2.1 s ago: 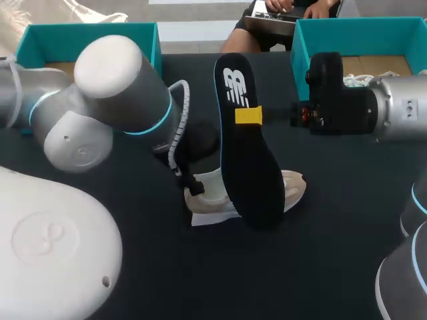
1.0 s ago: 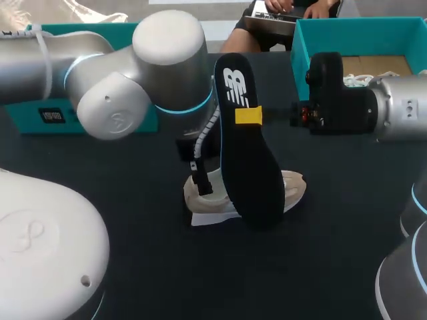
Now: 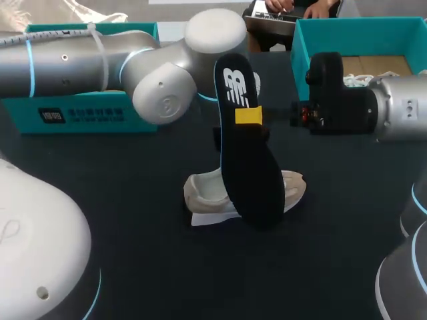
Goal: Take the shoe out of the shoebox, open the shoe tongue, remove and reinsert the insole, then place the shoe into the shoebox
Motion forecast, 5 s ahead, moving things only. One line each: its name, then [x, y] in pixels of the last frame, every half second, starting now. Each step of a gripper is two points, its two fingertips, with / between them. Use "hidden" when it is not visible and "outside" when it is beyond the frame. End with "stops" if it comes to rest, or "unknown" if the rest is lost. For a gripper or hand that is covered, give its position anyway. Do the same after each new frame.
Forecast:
white and beige sneaker: [243, 195] [242, 189] [239, 175] [236, 164] [222, 167] [224, 168] [227, 177] [226, 189] [225, 200] [225, 204] [225, 204]
black and blue insole: [247, 147] [247, 147] [247, 147] [247, 147] [247, 147] [247, 147] [247, 147] [247, 147] [247, 147] [247, 147] [254, 142]
robot's left gripper: [231, 166]/[234, 179] [233, 178]/[234, 182] [233, 167]/[233, 168] [235, 152]/[234, 153] [225, 158]/[224, 158] [227, 158]/[226, 158] [233, 170]/[232, 170] [235, 185]/[234, 185] [245, 194]/[234, 191] [262, 151]/[226, 150] [257, 121]/[219, 125]
robot's right gripper: [235, 120]/[234, 120] [235, 120]/[234, 120] [235, 120]/[235, 120] [235, 120]/[235, 120] [235, 120]/[235, 120] [235, 120]/[235, 120] [235, 120]/[235, 120] [235, 120]/[235, 120] [235, 120]/[235, 120] [235, 120]/[235, 120] [242, 115]/[241, 115]

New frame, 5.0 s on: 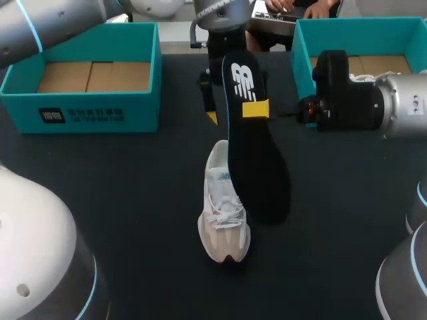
black and blue insole: [254, 142] [301, 103] [300, 100] [306, 88] [302, 78] [300, 79] [272, 81] [252, 86] [241, 86] [231, 86] [219, 88]
robot's left gripper: [257, 121]/[219, 125] [253, 98]/[215, 111] [246, 93]/[210, 112] [248, 77]/[218, 102] [238, 58]/[219, 90] [233, 66]/[223, 99] [239, 71]/[238, 105] [253, 80]/[252, 100] [248, 89]/[247, 91] [237, 87]/[237, 89] [221, 91]/[221, 93]
robot's right gripper: [242, 115]/[241, 115] [289, 75]/[289, 76] [288, 71]/[288, 72] [295, 59]/[295, 60] [297, 48]/[297, 49] [296, 50]/[296, 51] [271, 54]/[270, 55] [249, 60]/[249, 61] [246, 63]/[246, 64] [258, 55]/[256, 75] [285, 62]/[279, 93]

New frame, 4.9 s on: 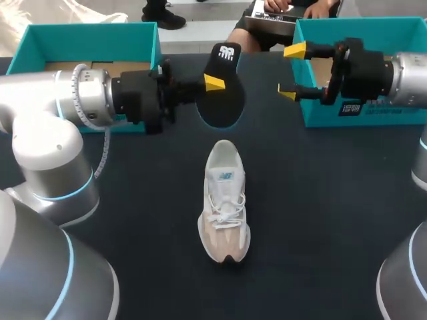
black and blue insole: [221, 87] [210, 91] [209, 94] [204, 97] [202, 95] [201, 95] [201, 99] [200, 103] [204, 107] [208, 112] [213, 116]
robot's left gripper: [224, 89]/[224, 92] [214, 92]/[213, 95] [213, 95]/[213, 97] [205, 98]/[204, 101] [203, 97]/[203, 100] [204, 96]/[203, 98] [203, 94]/[202, 95] [202, 94]/[201, 93] [203, 100]/[203, 99] [212, 106]/[212, 104] [215, 102]/[215, 100]
robot's right gripper: [283, 59]/[278, 90] [291, 61]/[287, 91] [291, 61]/[287, 91] [291, 61]/[287, 91] [291, 61]/[287, 91] [291, 61]/[287, 91] [291, 61]/[287, 91] [291, 61]/[287, 91] [282, 64]/[284, 93] [252, 71]/[272, 99] [240, 73]/[271, 94]

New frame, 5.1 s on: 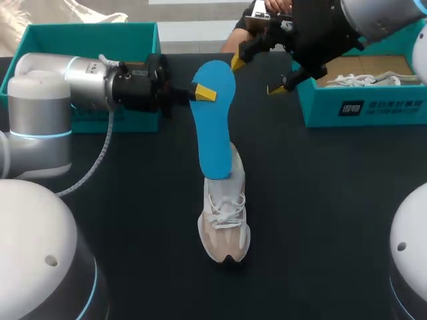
robot's right gripper: [234, 72]/[266, 92] [216, 72]/[259, 86] [206, 83]/[253, 85] [195, 91]/[242, 92] [192, 87]/[239, 91] [215, 84]/[258, 96] [244, 84]/[282, 98] [245, 92]/[273, 110] [243, 91]/[259, 113] [255, 89]/[263, 111] [258, 89]/[266, 112]

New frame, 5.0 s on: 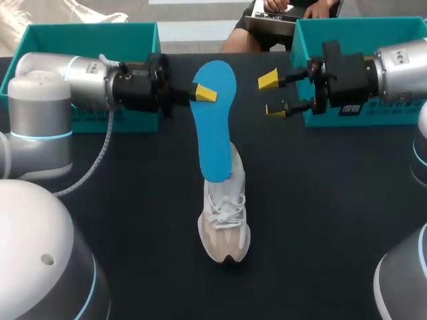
black and blue insole: [214, 118] [214, 93] [205, 68] [197, 66] [195, 76] [192, 87] [190, 92] [193, 93] [199, 92] [210, 92] [222, 91]
robot's left gripper: [216, 102]/[215, 100] [217, 85]/[217, 85] [204, 67]/[204, 68] [197, 65]/[196, 67] [198, 76]/[197, 79] [196, 92]/[195, 95] [193, 97]/[193, 99] [194, 99]/[194, 100] [202, 99]/[202, 100] [218, 98]/[218, 100] [225, 95]/[225, 97]
robot's right gripper: [258, 89]/[266, 112] [259, 89]/[266, 112] [259, 89]/[266, 111] [259, 89]/[266, 111] [258, 89]/[265, 111] [258, 89]/[265, 111] [258, 89]/[266, 111] [259, 89]/[266, 111] [248, 94]/[252, 116] [226, 105]/[228, 116] [222, 108]/[223, 113]

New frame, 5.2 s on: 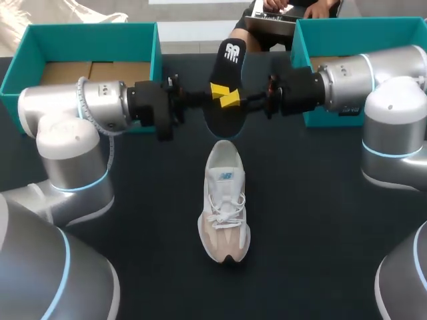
black and blue insole: [226, 91] [226, 90] [227, 88] [230, 85] [232, 74] [231, 77] [228, 88] [225, 98] [226, 104] [224, 116] [222, 123]
robot's left gripper: [229, 96]/[229, 98] [228, 95]/[228, 96] [227, 94]/[228, 98] [205, 72]/[203, 105] [187, 89]/[179, 128] [190, 96]/[179, 134] [187, 130]/[176, 165] [189, 147]/[181, 180] [194, 156]/[188, 189] [203, 153]/[197, 185] [205, 152]/[200, 184]
robot's right gripper: [220, 107]/[221, 112] [218, 108]/[219, 112] [219, 108]/[219, 109] [224, 111]/[224, 111] [226, 98]/[227, 98] [227, 101]/[227, 101] [223, 117]/[224, 117] [221, 128]/[221, 128] [223, 135]/[223, 135] [221, 144]/[221, 143] [218, 152]/[218, 152]

